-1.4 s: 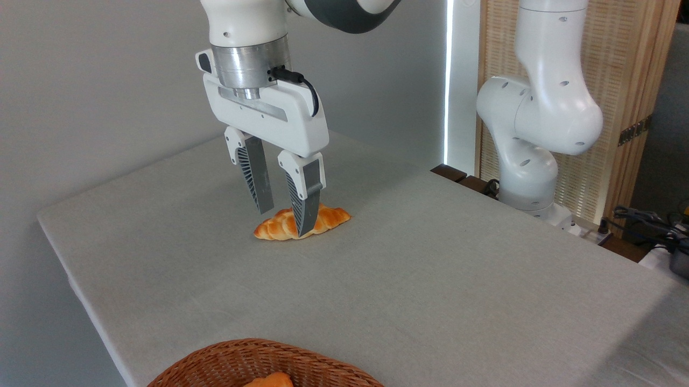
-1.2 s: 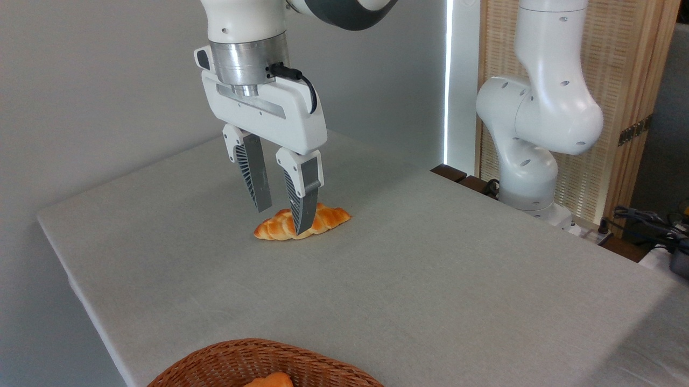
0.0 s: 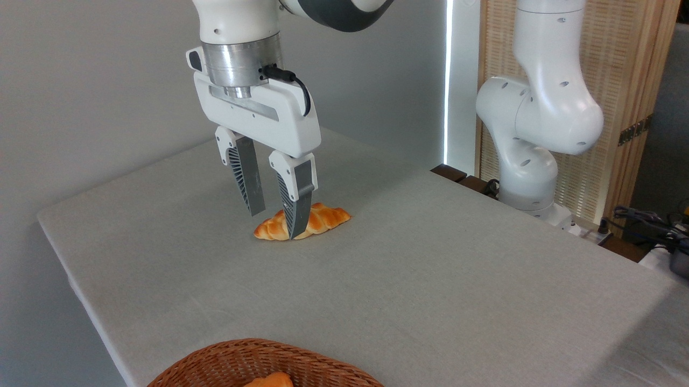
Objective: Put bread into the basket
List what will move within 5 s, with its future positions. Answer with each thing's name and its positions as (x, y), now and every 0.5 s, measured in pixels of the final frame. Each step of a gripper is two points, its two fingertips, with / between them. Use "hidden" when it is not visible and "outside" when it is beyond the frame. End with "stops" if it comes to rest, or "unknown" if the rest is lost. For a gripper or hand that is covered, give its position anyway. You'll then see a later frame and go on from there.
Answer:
golden croissant: (303, 223) (303, 223) (303, 223) (303, 223) (303, 223) (303, 223) (303, 223) (302, 223) (294, 221) (263, 229) (245, 287)
two-finger robot gripper: (257, 213)/(295, 238) (247, 214)/(284, 240) (242, 219)/(278, 246) (234, 202)/(259, 227) (278, 198)/(296, 220) (294, 200)/(309, 221) (295, 210)/(309, 230) (296, 216)/(308, 231) (291, 216)/(298, 226) (257, 218)/(273, 232) (236, 278)/(262, 292)

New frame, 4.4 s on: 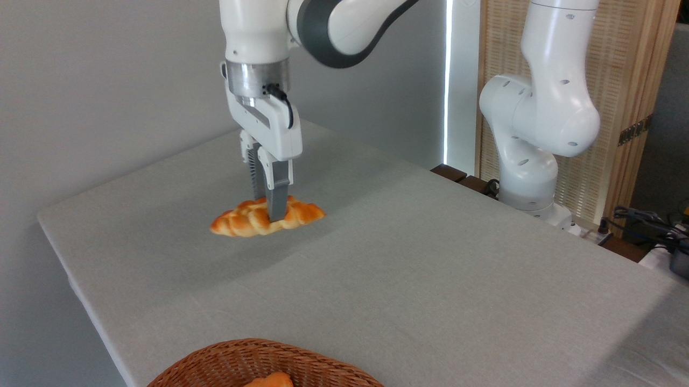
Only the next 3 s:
golden croissant: (267, 217) (249, 275) (230, 333) (212, 378) (252, 381) (257, 378) (257, 378)
two-finger robot gripper: (262, 206)/(276, 220) (240, 266)/(264, 280) (219, 325)/(253, 339) (197, 371)/(240, 386) (183, 372)/(248, 386) (182, 277)/(228, 313) (256, 201)/(294, 228)

